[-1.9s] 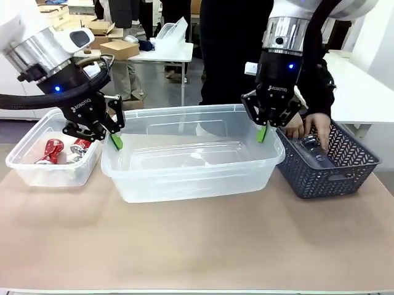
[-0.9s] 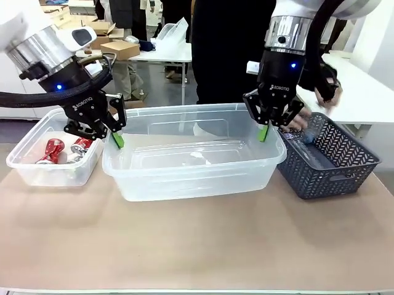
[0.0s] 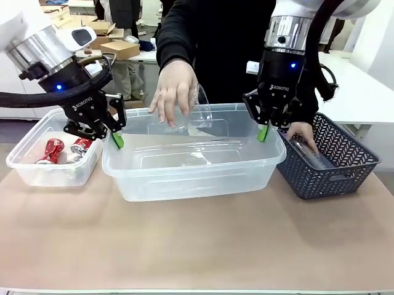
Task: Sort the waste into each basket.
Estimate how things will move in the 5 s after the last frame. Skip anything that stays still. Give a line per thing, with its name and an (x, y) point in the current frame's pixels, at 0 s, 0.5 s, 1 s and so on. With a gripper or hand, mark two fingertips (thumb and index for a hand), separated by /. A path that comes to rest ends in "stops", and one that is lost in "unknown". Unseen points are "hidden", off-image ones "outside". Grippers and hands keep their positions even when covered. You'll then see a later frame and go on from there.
large clear plastic bin: (195, 152) (195, 152) (195, 152) (195, 152) (195, 152) (195, 152) (195, 152) (195, 152) (194, 149) (194, 134) (193, 119)
clear plastic cup: (184, 111) (219, 139) (213, 148) (179, 156) (148, 160) (142, 160) (142, 160) (142, 160) (142, 158) (145, 144) (148, 131)
large clear plastic bottle: (310, 155) (303, 119) (240, 77) (194, 94) (198, 131) (201, 141) (201, 142) (200, 141) (201, 140) (201, 126) (201, 113)
small bottle with blue cap and pink label: hidden (294, 139) (294, 139) (293, 139) (297, 121) (233, 77) (193, 75) (203, 164) (214, 177) (212, 160) (211, 143)
hand on the left: (193, 105)/(187, 115) (223, 92)/(219, 101) (216, 65)/(212, 75) (191, 72)/(180, 82) (194, 100)/(182, 110) (193, 72)/(186, 88) (196, 55)/(191, 71) (215, 112)/(206, 120) (195, 96)/(199, 102) (182, 87)/(186, 96) (168, 78)/(173, 90)
hand on the right: (289, 138)/(318, 154) (298, 95)/(313, 116) outside (288, 132)/(300, 147) (295, 114)/(307, 132) (270, 94)/(275, 107) outside outside (239, 97)/(240, 102) (241, 90)/(240, 99) (243, 84)/(239, 96)
robot's left gripper: (123, 146)/(121, 147) (123, 146)/(121, 147) (123, 146)/(121, 147) (123, 146)/(121, 147) (123, 146)/(121, 147) (123, 146)/(121, 147) (123, 146)/(121, 147) (123, 146)/(121, 147) (123, 146)/(121, 147) (123, 146)/(121, 147) (126, 128)/(124, 129)
robot's right gripper: (263, 142)/(261, 141) (263, 142)/(261, 141) (263, 142)/(261, 141) (263, 142)/(261, 141) (263, 142)/(261, 141) (263, 142)/(261, 141) (263, 142)/(261, 141) (263, 142)/(261, 141) (263, 142)/(261, 141) (263, 142)/(261, 141) (260, 130)/(258, 130)

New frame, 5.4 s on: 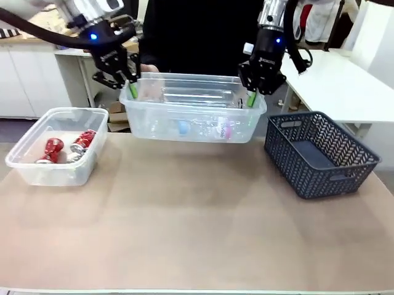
large clear plastic bin: (193, 108) (192, 109) (191, 111) (191, 111) (193, 112) (195, 113) (196, 114) (197, 116) (195, 116) (192, 113) (188, 109)
clear plastic cup: (151, 120) (151, 121) (151, 122) (151, 122) (153, 123) (155, 124) (158, 125) (157, 126) (156, 126) (154, 124) (150, 120)
large clear plastic bottle: (201, 102) (199, 103) (199, 104) (199, 104) (201, 106) (203, 107) (206, 108) (205, 110) (204, 110) (200, 108) (195, 104)
small bottle with blue cap and pink label: (209, 129) (208, 129) (208, 130) (208, 130) (209, 132) (211, 133) (213, 135) (213, 137) (211, 137) (208, 134) (204, 129)
hand on the left: (158, 71)/(162, 86) (158, 75)/(164, 88) (159, 78)/(165, 90) (159, 78)/(165, 90) (161, 79)/(166, 91) (162, 80)/(168, 92) (164, 81)/(169, 93) (164, 81)/(170, 93) (163, 81)/(169, 93) (157, 79)/(164, 91) (149, 77)/(155, 89)
hand on the right: (244, 79)/(239, 94) (241, 83)/(235, 97) (240, 85)/(233, 99) (240, 85)/(233, 99) (241, 85)/(235, 99) (243, 84)/(236, 100) (244, 84)/(238, 100) (244, 84)/(237, 101) (242, 84)/(236, 101) (236, 82)/(232, 99) (231, 79)/(227, 95)
robot's left gripper: (138, 100)/(136, 100) (141, 102)/(140, 103) (140, 103)/(138, 104) (140, 103)/(138, 104) (150, 96)/(127, 107) (151, 96)/(127, 106) (148, 93)/(119, 106) (149, 93)/(120, 106) (146, 76)/(117, 91) (81, 83)/(63, 114) (72, 99)/(55, 128)
robot's right gripper: (252, 109)/(250, 109) (249, 110)/(247, 110) (248, 110)/(246, 110) (248, 111)/(247, 110) (261, 107)/(236, 100) (263, 107)/(238, 100) (266, 109)/(237, 100) (266, 107)/(237, 99) (276, 95)/(246, 82) (358, 100)/(349, 53) (372, 136)/(365, 91)

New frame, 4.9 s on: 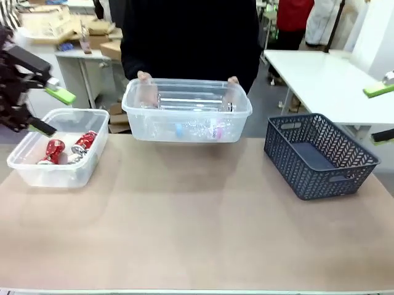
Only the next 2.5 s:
large clear plastic bin: (187, 110) (190, 105) (168, 118) (151, 130) (138, 142) (130, 149)
clear plastic cup: (150, 120) (153, 117) (157, 115) (152, 120) (141, 128) (134, 133)
large clear plastic bottle: (194, 105) (199, 100) (173, 118) (156, 133) (146, 146) (140, 154)
small bottle with blue cap and pink label: (204, 130) (206, 124) (160, 131) (135, 141) (123, 152) (116, 159)
hand on the left: (150, 77)/(156, 90) (147, 74)/(151, 88) (157, 90)/(153, 99) outside outside outside
hand on the right: (229, 80)/(225, 96) (237, 76)/(236, 93) (208, 103)/(210, 132) (210, 117)/(212, 144) (232, 123)/(233, 136) (245, 127)/(246, 132)
robot's left gripper: (69, 103)/(53, 132) (70, 91)/(59, 125) outside/(16, 140) stops
robot's right gripper: (372, 139)/(365, 94) (372, 127)/(371, 75) outside outside stops

